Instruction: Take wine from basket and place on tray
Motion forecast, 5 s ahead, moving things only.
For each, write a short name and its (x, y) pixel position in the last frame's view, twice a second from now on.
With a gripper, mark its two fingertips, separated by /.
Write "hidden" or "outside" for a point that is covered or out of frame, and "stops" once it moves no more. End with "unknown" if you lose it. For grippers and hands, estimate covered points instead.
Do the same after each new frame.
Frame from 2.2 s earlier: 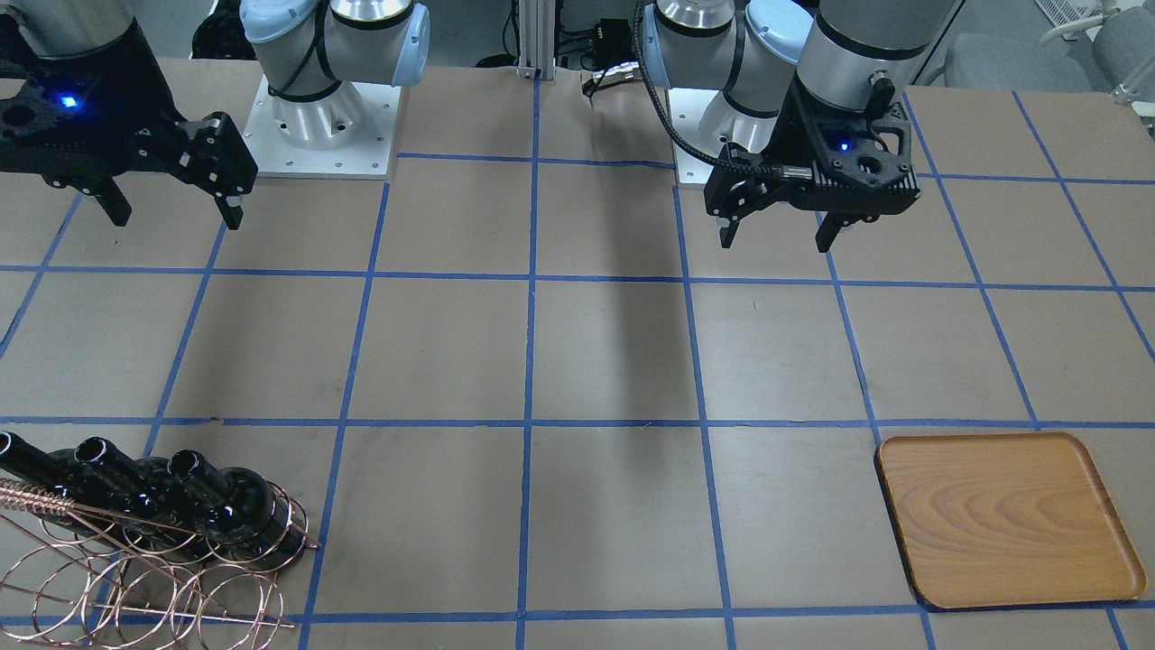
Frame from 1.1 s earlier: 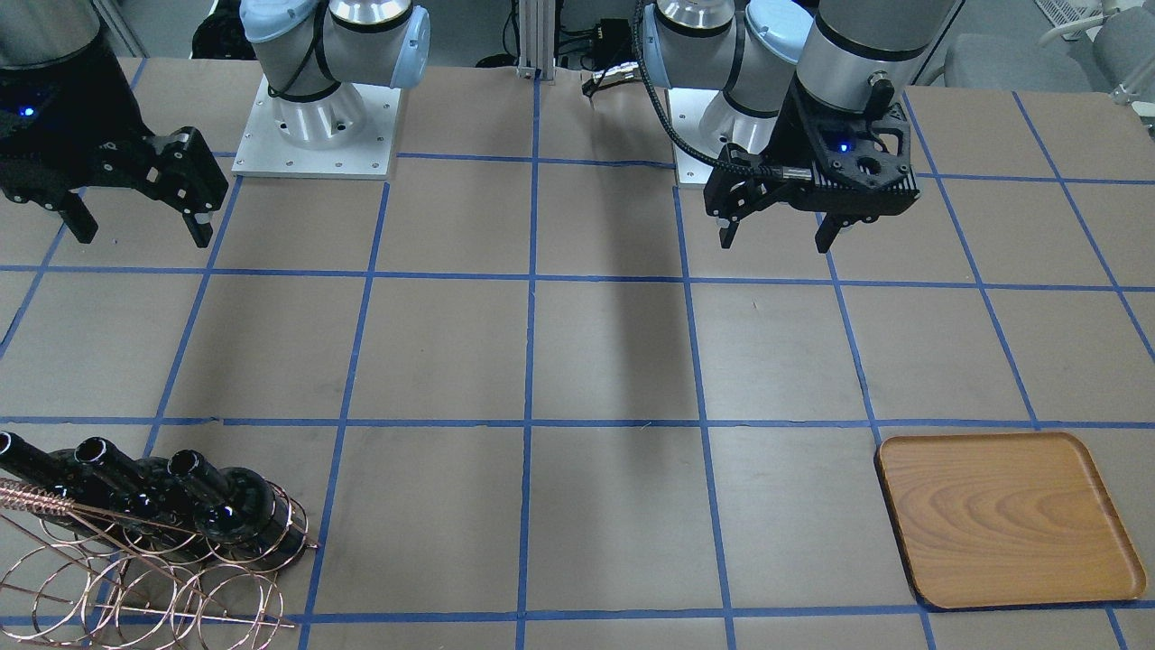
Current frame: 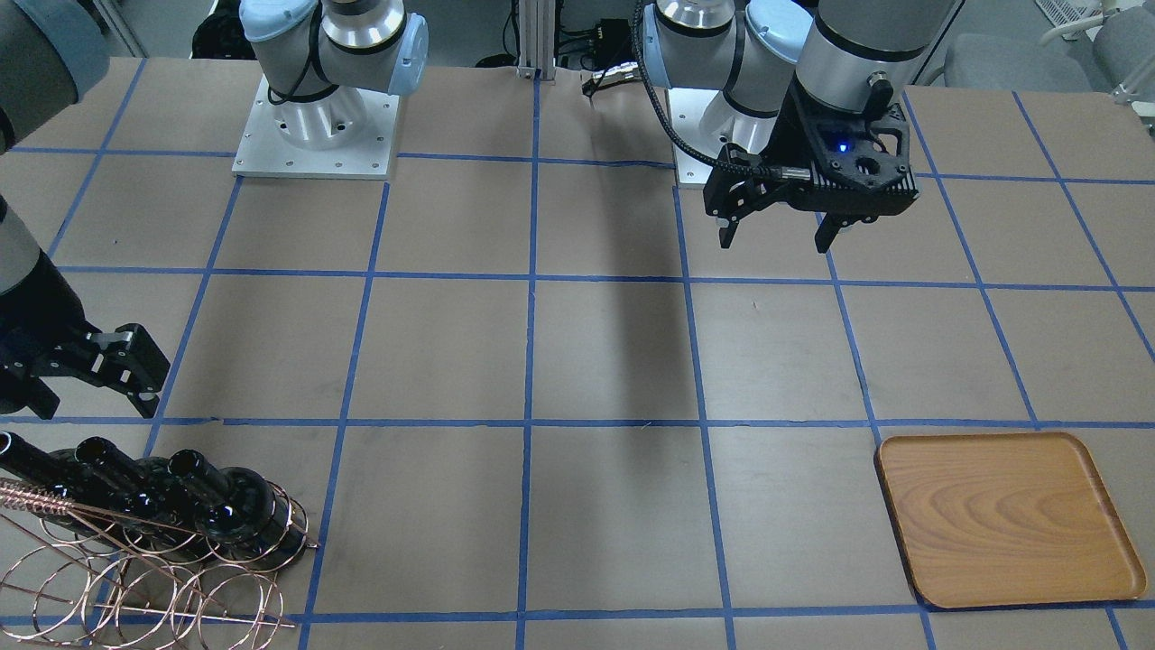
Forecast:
dark wine bottle: (155, 495) (155, 495) (155, 495) (155, 495) (153, 489) (150, 482) (129, 441) (184, 396) (299, 348) (395, 318) (453, 324)
robot's right gripper: (150, 406)/(56, 407) (142, 438)/(59, 440) (141, 452)/(64, 454) (134, 456)/(75, 458) (127, 467)/(91, 468) (110, 437)/(72, 439) (86, 348)/(44, 350) (116, 232)/(74, 234) (241, 226)/(203, 227) (407, 259)/(373, 259) (526, 281)/(495, 281)

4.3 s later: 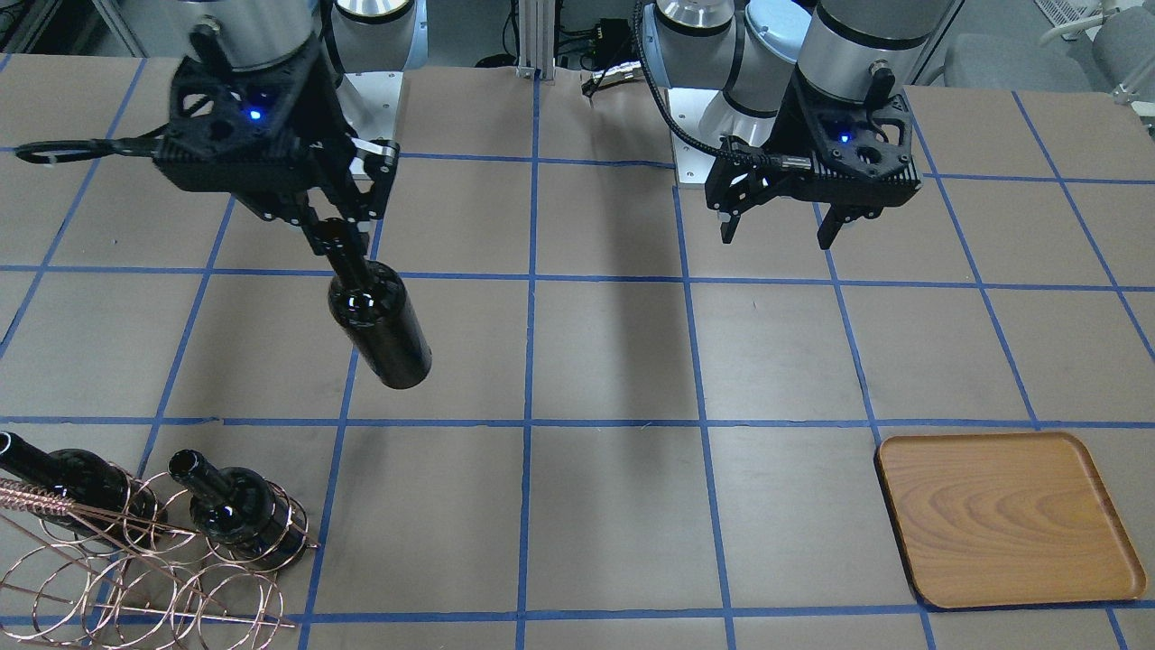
dark wine bottle: (375, 316) (434, 322) (493, 328) (551, 334) stops
robot's left gripper: (816, 245)/(727, 240) (816, 245)/(728, 241) (817, 244)/(729, 239) (824, 238)/(735, 234) (833, 236)/(743, 230) (834, 237)/(743, 231) (833, 237)/(743, 232) (832, 237)/(742, 232) (832, 237)/(742, 232) (829, 237)/(739, 234) (794, 229)/(707, 233)
robot's right gripper: (355, 247)/(319, 247) (499, 274)/(467, 275) (549, 293)/(520, 293) (567, 289)/(540, 288) (558, 291)/(531, 290) (560, 286)/(533, 286) (561, 287)/(533, 285) (565, 286)/(538, 285) (569, 283)/(535, 282) (584, 257)/(503, 254) (509, 264)/(420, 267)

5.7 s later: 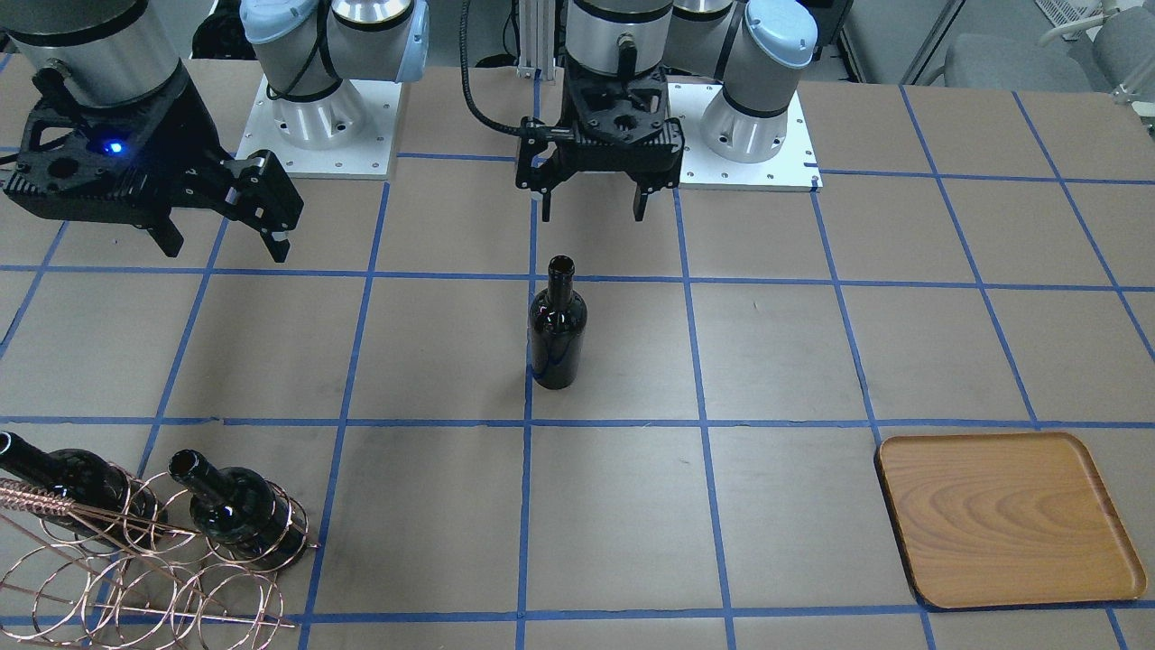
dark wine bottle: (558, 332) (558, 332) (558, 332) (560, 332) (571, 333) (583, 334) (709, 337) (848, 356) (955, 384) (1058, 414) (1078, 459)
robot's left gripper: (640, 217)/(555, 218) (596, 253)/(519, 260) (589, 282)/(518, 290) (572, 289)/(537, 293) (568, 287)/(541, 289) (581, 284)/(554, 285) (718, 292)/(688, 293) (951, 282)/(920, 281) (1065, 307)/(1037, 307) (1115, 364)/(1086, 364) (1139, 413)/(1110, 414)

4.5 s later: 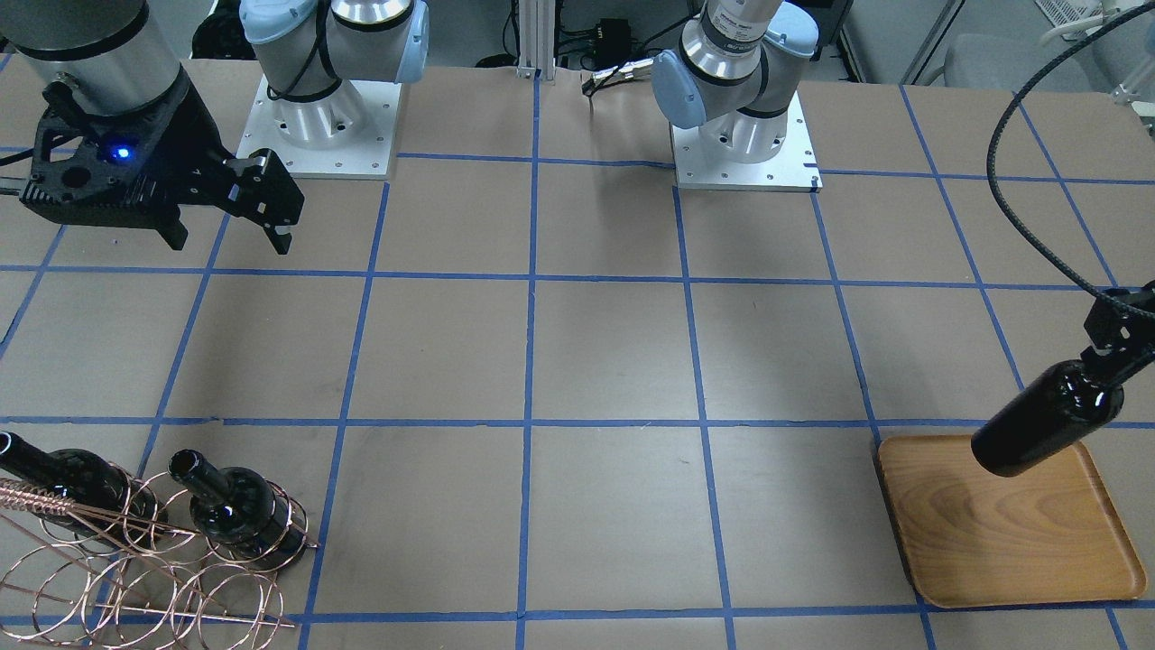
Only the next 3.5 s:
dark wine bottle: (1058, 412) (1077, 457) (1074, 466) (1068, 471) (1063, 475) stops
robot's left gripper: (1113, 361)/(1084, 362) (1138, 411)/(1109, 411) (1140, 444)/(1112, 444) (1129, 441)/(1102, 442) (1124, 436)/(1096, 437) (1153, 427)/(1095, 429) outside/(1085, 387) (982, 343)/(904, 346)

